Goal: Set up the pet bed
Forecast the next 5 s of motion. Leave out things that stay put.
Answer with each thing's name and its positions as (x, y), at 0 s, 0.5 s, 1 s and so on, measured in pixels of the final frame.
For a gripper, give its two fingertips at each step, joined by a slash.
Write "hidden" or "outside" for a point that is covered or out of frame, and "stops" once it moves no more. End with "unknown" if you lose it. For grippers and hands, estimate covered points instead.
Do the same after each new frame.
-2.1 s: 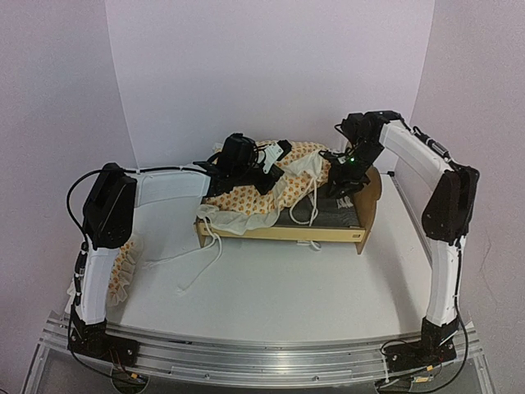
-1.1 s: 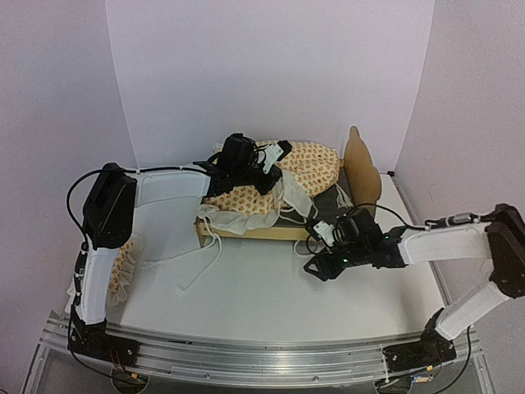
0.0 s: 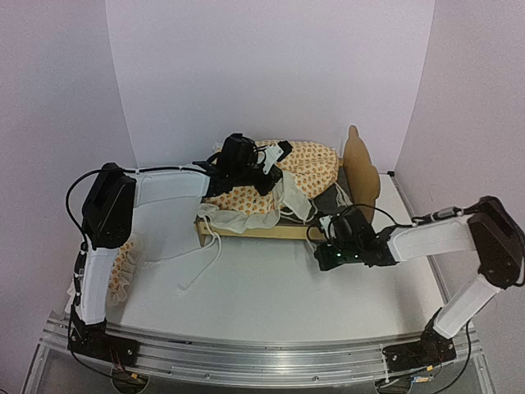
wooden pet bed frame: (289, 197) (301, 206) (310, 211) (310, 211) (310, 211) (313, 210) (313, 210) (310, 207) (298, 201) (286, 199) (286, 199)
large patterned cushion with white ruffle and ties: (267, 184) (276, 195) (281, 204) (281, 204) (279, 204) (285, 206) (295, 210) (290, 206) (276, 198) (272, 195) (272, 195)
robot's left gripper: (281, 174)/(281, 175) (291, 189)/(291, 190) (297, 195)/(299, 200) (266, 190)/(264, 208) (231, 239)/(218, 260) (232, 244)/(221, 257) (232, 244)/(221, 256) (227, 238)/(218, 247) (204, 220)/(197, 229) (203, 190)/(187, 216) (223, 177)/(237, 190)
robot's right gripper: (315, 254)/(316, 254) (358, 243)/(359, 243) (357, 246)/(377, 247) (332, 217)/(358, 228) (324, 218)/(331, 222) (351, 206)/(352, 206) (363, 208)/(364, 208) (351, 202)/(353, 202) (320, 217)/(333, 214) (323, 205)/(342, 206) (322, 199)/(339, 205)

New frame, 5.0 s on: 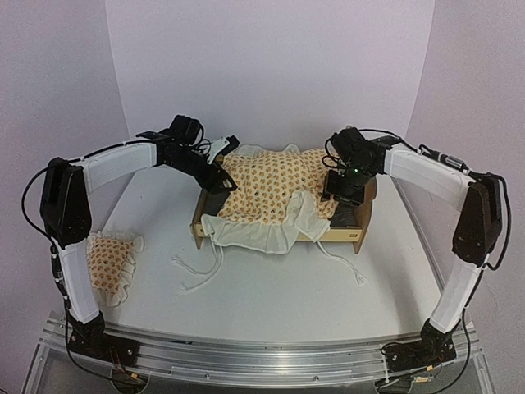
robot's left gripper: (224, 175)/(236, 189) (222, 196)/(237, 203) (225, 195)/(225, 195) (212, 176)/(212, 177) (207, 176)/(217, 186) (251, 167)/(256, 193) (301, 196)/(307, 217) (302, 199)/(309, 214) (302, 214)/(305, 219) (301, 201)/(301, 201) (300, 185)/(301, 186)
robot's right gripper: (322, 200)/(339, 205) (326, 205)/(331, 207) (338, 202)/(338, 202) (346, 196)/(347, 196) (341, 203)/(352, 202) (340, 183)/(359, 183) (336, 211)/(352, 215) (339, 202)/(349, 206) (328, 209)/(335, 213) (301, 208)/(302, 209) (304, 202)/(306, 203)

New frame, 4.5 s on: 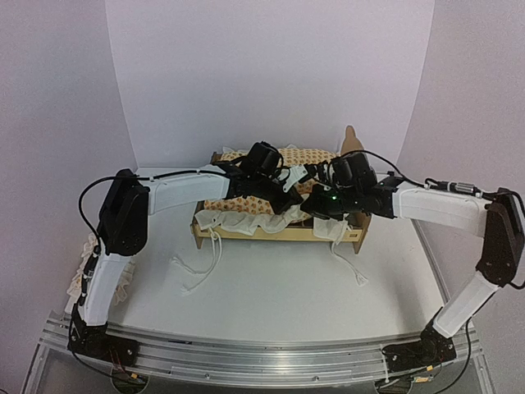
large patterned cushion with white ruffle and ties: (277, 188) (275, 187) (273, 186) (272, 185) (272, 184) (271, 183) (270, 182) (268, 182) (268, 183) (272, 184) (272, 188)
robot's left gripper: (301, 201)/(301, 201) (300, 185)/(301, 186) (297, 182)/(298, 182) (300, 175)/(300, 175) (303, 175)/(304, 176) (298, 172)/(298, 172) (301, 176)/(302, 176) (295, 174)/(295, 175) (294, 177)/(294, 177) (305, 178)/(305, 178) (301, 182)/(301, 183)
robot's right gripper: (301, 208)/(302, 209) (304, 202)/(306, 203) (299, 202)/(299, 202) (342, 214)/(347, 215) (306, 213)/(311, 213) (295, 215)/(297, 215) (310, 220)/(318, 220) (298, 218)/(308, 219) (304, 218)/(305, 218) (304, 202)/(305, 202) (313, 248)/(320, 247)

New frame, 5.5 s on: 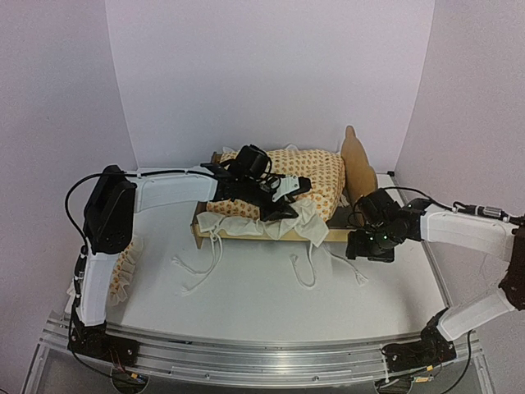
robot's left gripper: (294, 206)/(296, 216) (241, 167)/(241, 194) (221, 191)/(226, 213) (220, 203)/(220, 203) (212, 197)/(212, 197) (209, 197)/(211, 209) (239, 166)/(238, 188) (301, 258)/(290, 284) (307, 264)/(300, 285) (303, 274)/(303, 275) (323, 239)/(322, 239)
robot's right gripper: (346, 253)/(372, 255) (328, 212)/(349, 218) (314, 217)/(331, 222) (329, 216)/(329, 217) (350, 217)/(350, 217) (338, 218)/(361, 216) (358, 229)/(378, 236) (353, 264)/(377, 271) (355, 271)/(362, 273) (356, 290)/(357, 290) (346, 268)/(346, 268)

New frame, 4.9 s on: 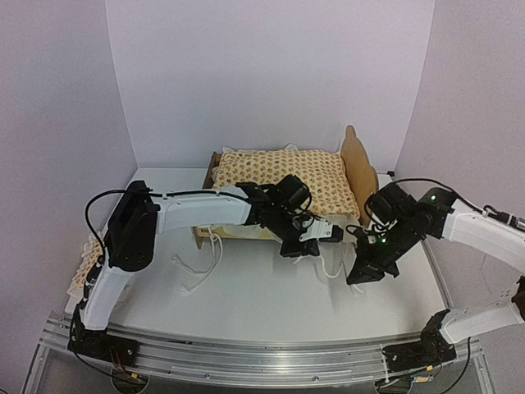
robot's left gripper: (316, 254)/(316, 254) (329, 205)/(329, 205) (296, 278)/(295, 281) (315, 253)/(310, 276) (328, 254)/(327, 256) (316, 238)/(316, 238) (311, 237)/(311, 238) (310, 240)/(310, 240) (311, 245)/(311, 245) (313, 273)/(307, 287) (323, 255)/(323, 272)
robot's right gripper: (348, 282)/(348, 282) (348, 250)/(348, 250) (338, 258)/(338, 258) (328, 250)/(328, 250) (324, 245)/(325, 246) (293, 288)/(302, 271) (274, 315)/(279, 291) (274, 307)/(274, 306) (294, 297)/(295, 297) (345, 286)/(345, 286) (352, 270)/(353, 270)

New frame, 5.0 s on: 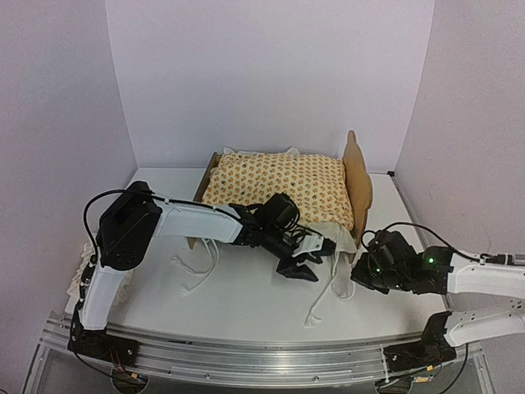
wooden pet bed frame: (281, 203) (281, 203) (281, 203) (272, 200) (264, 198) (259, 197) (254, 196) stops
large patterned cushion with white ruffle and ties: (276, 195) (276, 195) (275, 195) (266, 193) (259, 192) (253, 191) (248, 190) stops
robot's left gripper: (320, 264)/(316, 281) (328, 269)/(337, 280) (335, 266)/(335, 267) (330, 260)/(330, 260) (327, 254)/(327, 254) (310, 259)/(313, 269) (273, 268)/(268, 281) (276, 259)/(274, 267) (288, 259)/(286, 266) (288, 261)/(286, 268) (287, 262)/(284, 270)
robot's right gripper: (353, 272)/(354, 272) (356, 269)/(357, 269) (351, 267)/(351, 267) (342, 266)/(342, 266) (327, 258)/(328, 258) (315, 260)/(316, 260) (310, 264)/(310, 264) (298, 270)/(298, 270) (297, 267)/(298, 267) (295, 267)/(296, 267) (288, 270)/(288, 269)

